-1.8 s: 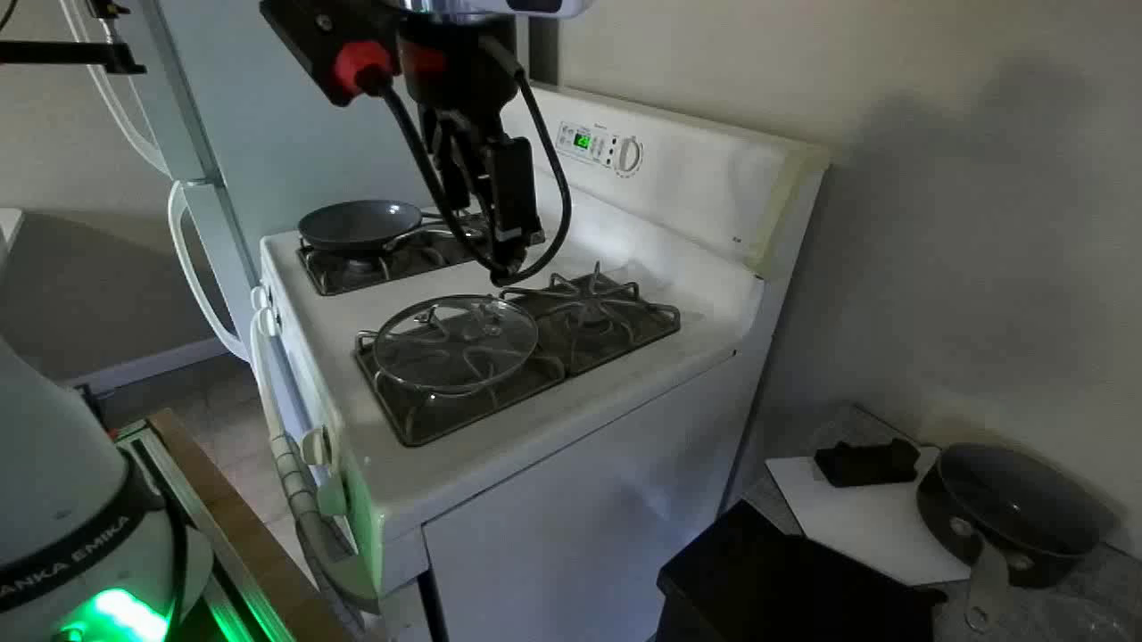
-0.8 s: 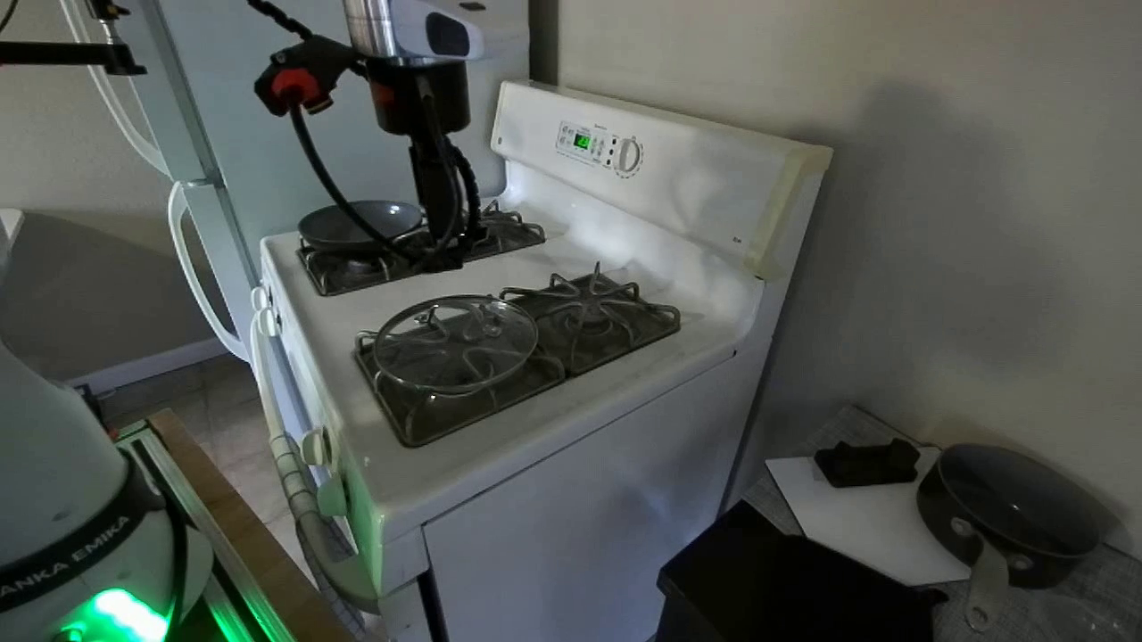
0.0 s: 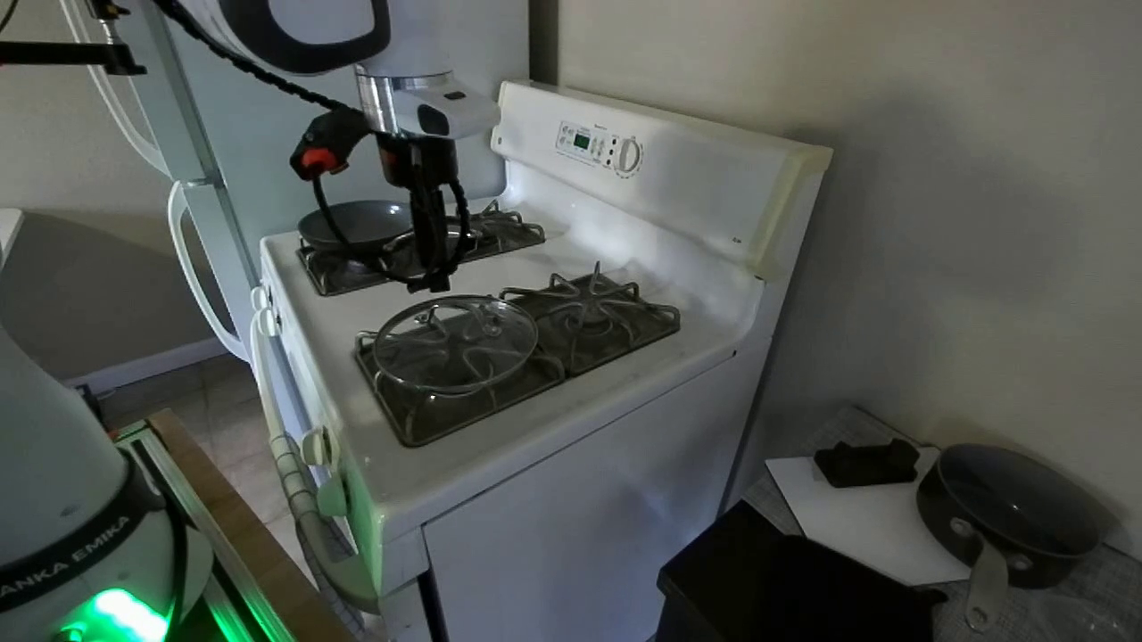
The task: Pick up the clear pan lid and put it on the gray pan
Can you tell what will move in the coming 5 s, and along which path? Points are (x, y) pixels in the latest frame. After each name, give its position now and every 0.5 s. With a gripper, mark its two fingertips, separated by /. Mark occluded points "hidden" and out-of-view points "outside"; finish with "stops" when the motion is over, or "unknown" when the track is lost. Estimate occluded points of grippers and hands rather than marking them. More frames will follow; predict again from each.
clear glass pan lid: (455, 342) (455, 342) (455, 342) (455, 342) (455, 342) (457, 339) (460, 336) (462, 333) (461, 326) (453, 298) (432, 253)
gripper: (443, 290)/(439, 257) (454, 314)/(451, 279) (449, 332)/(450, 301) (450, 332)/(451, 307) (454, 326)/(456, 304) (463, 317)/(464, 303) (466, 318)/(467, 303) (467, 313)/(467, 309) (465, 310)/(465, 306) (461, 279)/(460, 276) (430, 222)/(429, 219)

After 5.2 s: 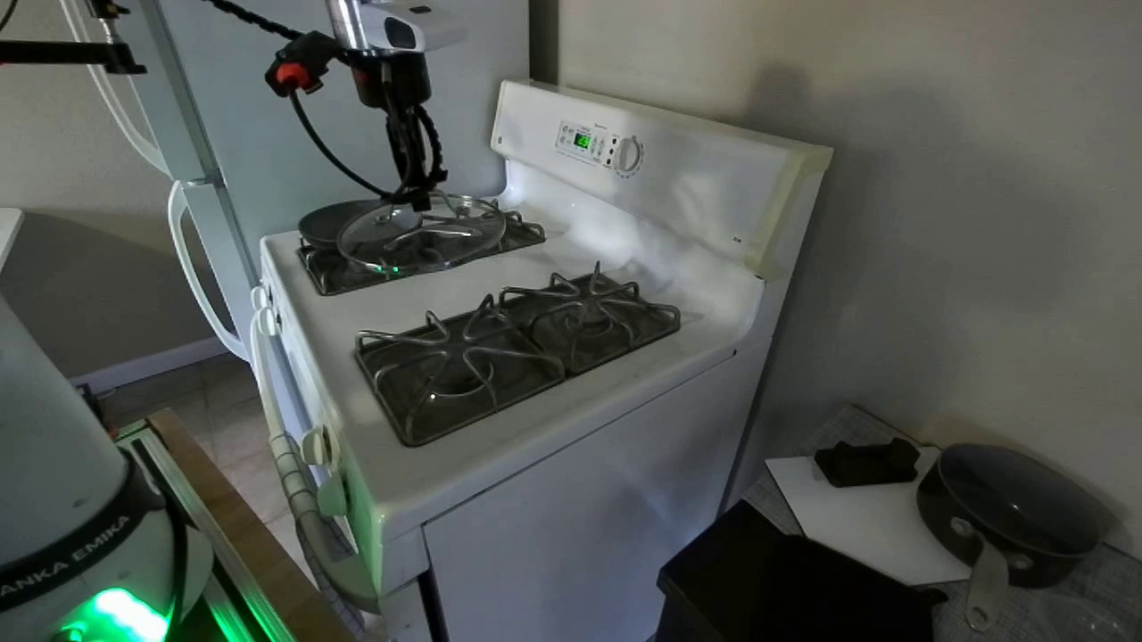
clear glass pan lid: (421, 234) (414, 217) (395, 190) (358, 153) (355, 168) (354, 185) (357, 203) (354, 207) (359, 212) stops
gripper: (425, 211)/(424, 208) (424, 212)/(424, 209) (395, 161)/(394, 159) (358, 133)/(356, 132) (357, 146)/(354, 145) (356, 169)/(353, 168) (359, 187)/(356, 185) (355, 189)/(352, 187) (363, 193)/(360, 191) stops

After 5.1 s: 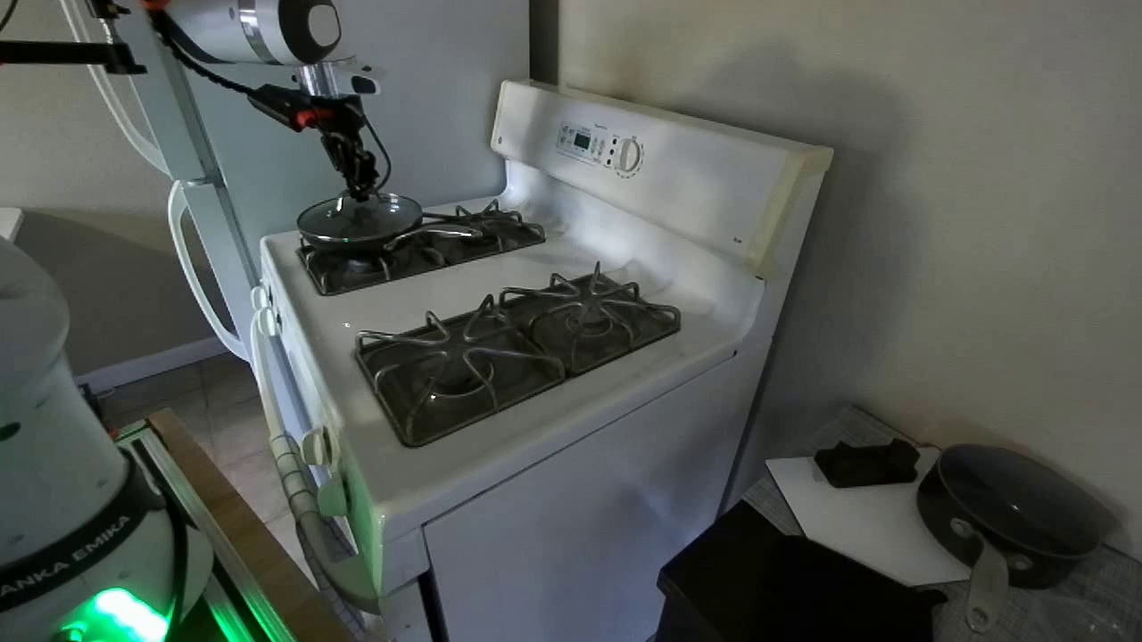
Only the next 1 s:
gripper: (363, 201)/(361, 199) (372, 191)/(355, 181) (369, 157)/(342, 144)

